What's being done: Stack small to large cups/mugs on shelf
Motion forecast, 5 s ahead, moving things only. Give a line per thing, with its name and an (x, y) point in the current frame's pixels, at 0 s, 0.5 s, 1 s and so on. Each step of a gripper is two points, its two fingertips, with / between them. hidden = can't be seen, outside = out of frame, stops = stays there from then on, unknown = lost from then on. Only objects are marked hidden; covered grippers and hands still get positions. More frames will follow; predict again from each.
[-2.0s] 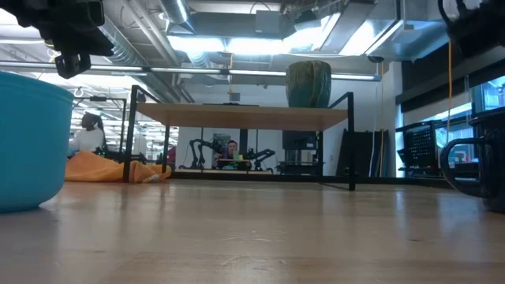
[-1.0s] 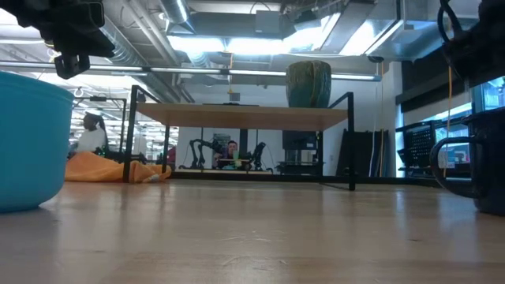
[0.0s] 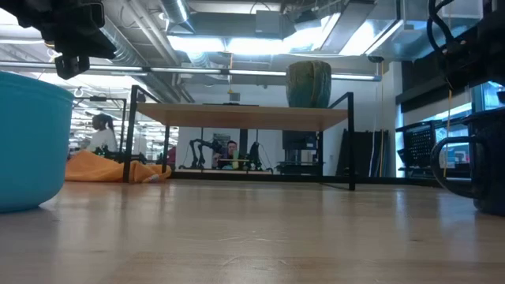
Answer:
dark blue enamel mug: (499, 162) (503, 161) (484, 156) (407, 116) (304, 69) (236, 44) (219, 56) (228, 70) (231, 72) (237, 79) (241, 86)
robot's right gripper: outside outside (503, 142)/(503, 144) (408, 109)/(409, 111) (319, 70)/(320, 72) (251, 40)/(252, 42) (243, 54)/(245, 55) (251, 66)/(253, 67) (254, 69)/(256, 70) (257, 74)/(259, 76) (258, 76)/(261, 78)

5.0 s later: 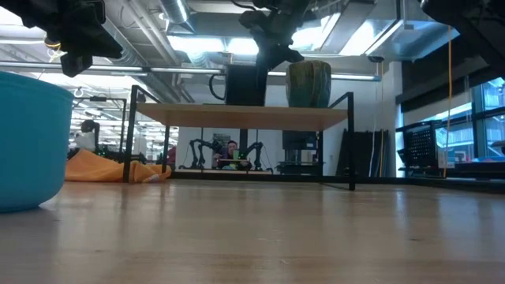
dark blue enamel mug: (241, 86) (240, 85) (240, 85) (239, 85) (240, 85) (241, 85) (243, 86) (254, 87) (256, 87) stops
green glazed ceramic cup: (309, 85) (309, 85) (309, 85) (309, 85) (309, 85) (309, 85) (311, 86) (321, 87) stops
wooden shelf with black frame: (241, 133) (241, 133) (241, 133) (241, 133) (241, 133) (241, 133) (244, 133) (257, 133) (259, 133) stops
robot's left gripper: (120, 57)/(120, 53) (120, 56)/(121, 52) (121, 55)/(121, 51) (121, 55)/(121, 51) (122, 57)/(122, 53) (138, 49)/(139, 45) (178, 65)/(179, 61) (203, 80)/(204, 77) (198, 56)/(199, 52) (205, 62)/(206, 60) (227, 78)/(228, 76)
robot's right gripper: (258, 76)/(261, 78) (256, 78)/(259, 80) (255, 77)/(258, 80) (253, 76)/(261, 82) (248, 74)/(256, 80) (248, 74)/(255, 79) (262, 83)/(267, 86) (262, 83)/(265, 85) (267, 85)/(271, 88) (267, 86)/(270, 88) (276, 89)/(279, 91)

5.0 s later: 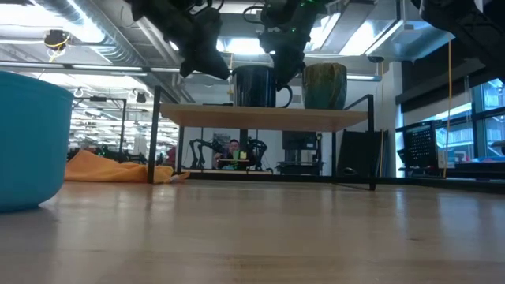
robot's left gripper: (227, 78)/(228, 76) (229, 76)/(230, 74) (229, 91)/(230, 89) (225, 76)/(227, 74) (227, 80)/(228, 78) (237, 73)/(239, 70) (238, 82)/(239, 79) (227, 86)/(228, 84) (240, 75)/(241, 72) (233, 81)/(234, 79) (236, 90)/(237, 88)

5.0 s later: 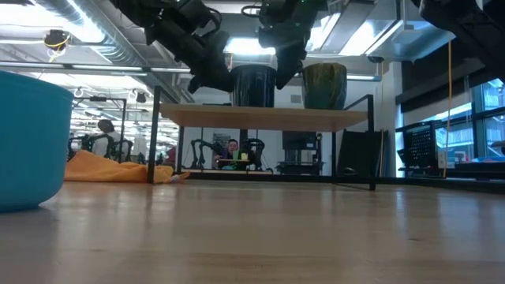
robot's left gripper: (235, 90)/(237, 88) (218, 85)/(219, 83) (225, 75)/(226, 72) (231, 76)/(233, 74) (239, 81)/(241, 79) (238, 85)/(239, 82) (234, 82)/(235, 80) stops
robot's right gripper: (279, 87)/(280, 89) (279, 89)/(280, 90) (276, 88)/(277, 90) (278, 90)/(279, 91) (276, 90)/(278, 91) (276, 89)/(278, 88) (314, 103)/(319, 104) (318, 102)/(323, 103) (312, 99)/(318, 101) (322, 102)/(327, 101) (322, 94)/(327, 95)

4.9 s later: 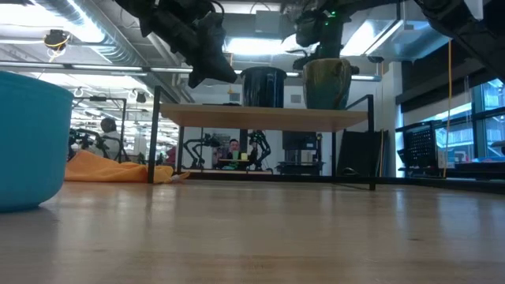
robot's left gripper: (234, 81)/(236, 78) (236, 77)/(236, 74) (234, 79)/(235, 76) (234, 79)/(235, 76) (234, 79)/(235, 77) (234, 79)/(235, 77) (161, 61)/(161, 58) (88, 40)/(87, 33) (42, 63)/(44, 54) outside/(4, 74) outside/(7, 82)
robot's right gripper: (322, 100)/(328, 101) (338, 71)/(343, 73) (363, 79)/(369, 82) (352, 82)/(358, 86) (351, 79)/(357, 84) (362, 84)/(368, 86) (362, 69)/(367, 71) (358, 68)/(366, 71) (364, 71)/(374, 74) stops

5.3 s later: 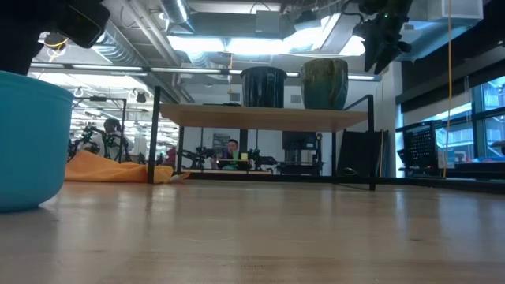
turquoise plastic cup: (8, 141) (8, 141) (8, 141) (8, 141) (10, 141) (22, 138) (56, 125) (127, 80) (182, 38) (200, 55) (208, 68)
robot's left gripper: (8, 96)/(15, 87) (23, 85)/(24, 73) (27, 90)/(23, 81) (25, 99)/(21, 91) (26, 116)/(21, 111) (18, 134)/(15, 131) (56, 137)/(56, 137) (119, 69)/(119, 69) (164, 35)/(164, 35) (191, 61)/(191, 61) (188, 65)/(189, 65)

